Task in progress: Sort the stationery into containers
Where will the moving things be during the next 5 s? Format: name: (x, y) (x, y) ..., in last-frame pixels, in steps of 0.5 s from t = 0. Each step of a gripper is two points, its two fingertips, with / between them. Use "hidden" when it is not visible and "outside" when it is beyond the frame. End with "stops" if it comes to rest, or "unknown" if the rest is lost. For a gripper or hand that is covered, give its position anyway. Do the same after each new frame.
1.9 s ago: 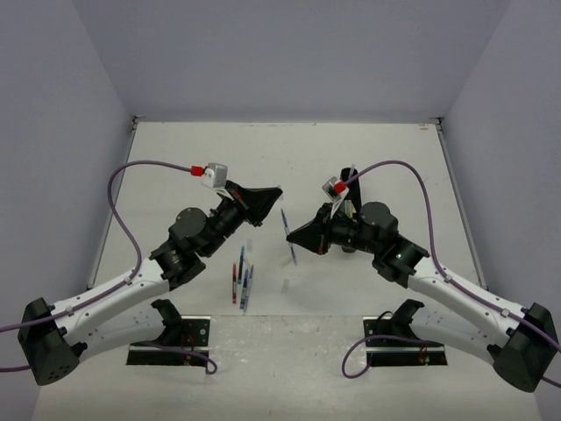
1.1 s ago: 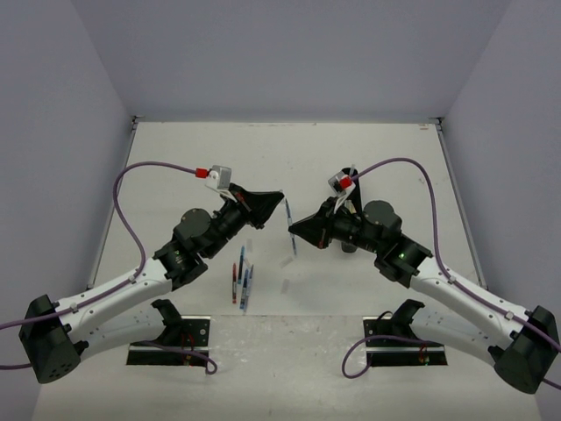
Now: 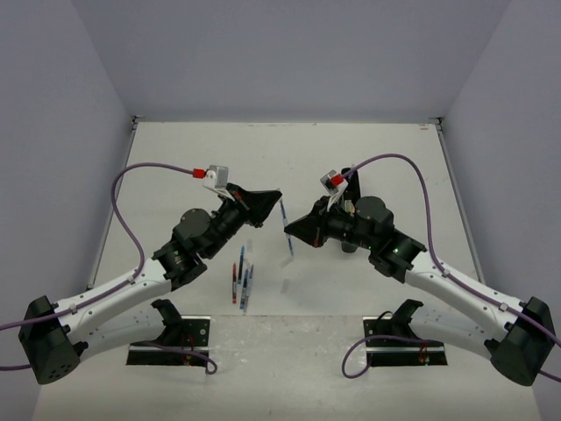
light blue pen: (287, 228) (283, 220) (279, 211) (277, 209) (278, 210) (281, 215) (284, 216) (287, 214) (279, 205) (282, 196) (309, 186)
clear pen cap: (280, 194) (276, 189) (272, 184) (270, 184) (271, 185) (275, 191) (279, 193) (282, 191) hidden hidden (318, 163)
robot's left gripper: (279, 191)/(279, 191) (280, 193)/(280, 193) (277, 191)/(281, 192) (280, 198)/(280, 199) (279, 196)/(287, 205) (268, 165)/(279, 175) (284, 179)/(287, 182) (289, 182)/(290, 183) (280, 170)/(281, 171) (289, 164)/(290, 165) (252, 136)/(286, 141)
robot's right gripper: (286, 227)/(287, 226) (286, 222)/(286, 221) (280, 209)/(281, 208) (274, 212)/(276, 209) (264, 225)/(264, 224) (268, 228)/(268, 227) (270, 228)/(270, 227) (273, 226)/(274, 225) (264, 211)/(265, 210) (259, 207)/(259, 206) (296, 193)/(297, 192)

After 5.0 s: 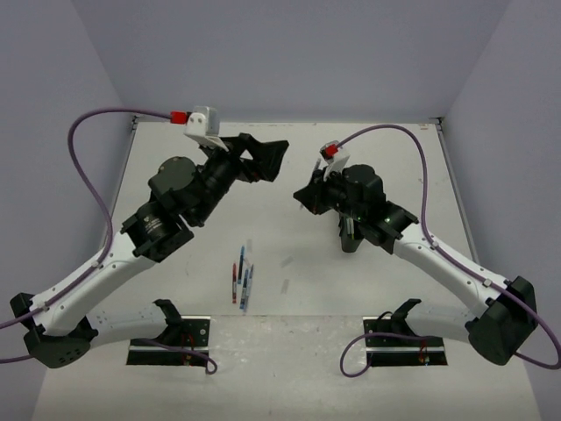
light blue pen: (310, 185) hidden hidden hidden hidden hidden (359, 220) (359, 220) hidden hidden hidden
clear pen cap: (318, 163) hidden hidden hidden hidden hidden (362, 207) (362, 207) hidden hidden hidden
robot's left gripper: (252, 136)/(285, 141) (225, 172)/(260, 176) (225, 196)/(259, 202) (209, 205)/(244, 208) (197, 224)/(231, 225) (206, 243)/(233, 242) (231, 254)/(248, 256) (243, 240)/(260, 252) (237, 238)/(259, 234) (241, 254)/(254, 247) (247, 258)/(251, 256)
robot's right gripper: (296, 193)/(298, 192) (355, 210)/(357, 211) (357, 218)/(359, 218) (354, 216)/(363, 216) (299, 213)/(331, 210) (289, 234)/(313, 235) (300, 238)/(322, 238) (311, 241)/(333, 238) (316, 239)/(337, 236) (322, 239)/(341, 237) (322, 240)/(340, 238)

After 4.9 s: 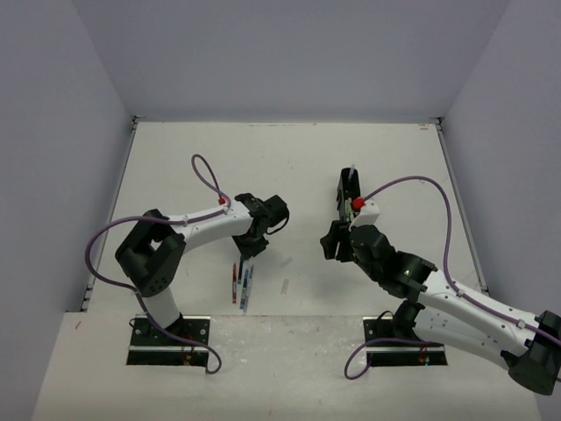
clear pen cap: (246, 262) (246, 262) hidden hidden hidden hidden hidden (277, 234) (277, 234) hidden hidden
robot's left gripper: (246, 258)/(251, 255) (243, 263)/(246, 261) (249, 260)/(249, 259) (258, 238)/(258, 238) (277, 234)/(277, 234) (279, 237)/(279, 238) (280, 232)/(281, 243) (265, 171)/(287, 193) (267, 231)/(292, 212) (275, 237)/(286, 221) (274, 236)/(281, 224)
robot's right gripper: (322, 239)/(340, 237) (320, 242)/(338, 240) (319, 242)/(338, 240) (321, 240)/(340, 238) (348, 229)/(364, 231) stops

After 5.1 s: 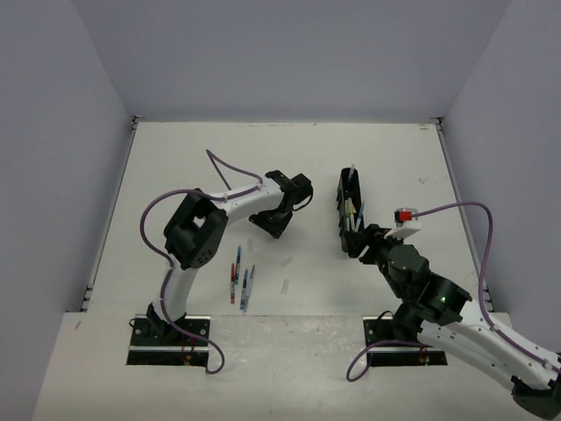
grey pen: (250, 289) (250, 289) (250, 289) (250, 289) (250, 289) (250, 289) (250, 289) (252, 289) (264, 289) (279, 280) (279, 272)
clear pen cap: hidden hidden hidden (188, 211) (187, 220) (188, 220) (189, 221) (190, 222) (196, 221) (252, 223) (265, 232)
robot's left gripper: (273, 236)/(278, 228) (278, 234)/(278, 233) (266, 218)/(266, 218) (190, 208)/(190, 208) (189, 221)/(189, 221) (190, 221)/(190, 221) (191, 222)/(191, 222) (192, 223)/(192, 223) (196, 222)/(196, 222) (254, 226)/(254, 226) (266, 233)/(266, 233)
robot's right gripper: (346, 232)/(362, 233) (346, 232)/(362, 233) (324, 242)/(349, 237) (270, 262)/(288, 260) (242, 277)/(250, 277) (249, 282)/(257, 282) (250, 283)/(256, 283) (252, 284)/(257, 284) (265, 286)/(266, 286) (279, 277)/(279, 276) (277, 269)/(278, 268)

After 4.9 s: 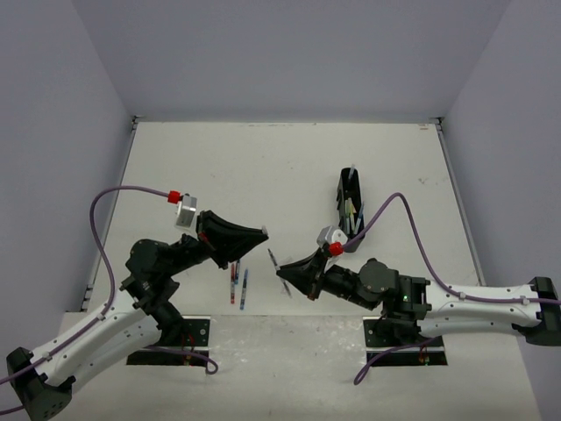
grey pen: (280, 273) (278, 269) (279, 264) (278, 260) (275, 260) (274, 261) (273, 261) (274, 260) (276, 258) stops
robot's right gripper: (278, 270)/(278, 269) (276, 264)/(277, 263) (277, 261)/(278, 260) (277, 257)/(277, 256) (275, 257)/(276, 256) (271, 259)/(272, 258) (271, 259)/(272, 258) (275, 257)/(275, 256) (275, 256)/(275, 255) (275, 254)/(275, 253) (274, 250)/(275, 249)

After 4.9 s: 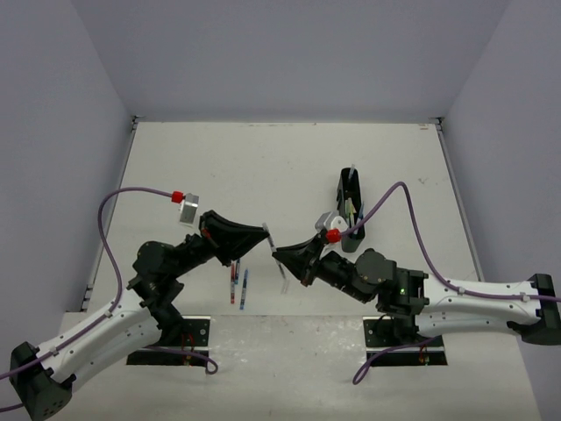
grey pen: (276, 255) (274, 253) (267, 253) (263, 257) (265, 258) (267, 257) (267, 257) (265, 253) (261, 248) (259, 246) hidden
clear pen cap: (266, 229) (264, 229) (259, 230) (256, 235) (259, 236) (262, 237) (261, 238) (257, 235) (253, 229) (251, 227) hidden
robot's left gripper: (267, 230)/(267, 230) (266, 231)/(267, 232) (266, 235)/(266, 235) (263, 245)/(263, 246) (260, 219)/(264, 247) (264, 218)/(266, 232) (266, 232)/(266, 233) (263, 231)/(263, 231) (257, 225)/(257, 225) (257, 223)/(257, 223) (262, 197)/(276, 225)
robot's right gripper: (274, 251)/(275, 250) (272, 249)/(272, 248) (266, 249)/(266, 248) (248, 265)/(250, 261) (250, 263)/(250, 262) (252, 266)/(253, 264) (254, 267)/(254, 265) (253, 260)/(254, 258) (249, 254)/(250, 253) (251, 254)/(251, 252) (248, 227)/(249, 226)

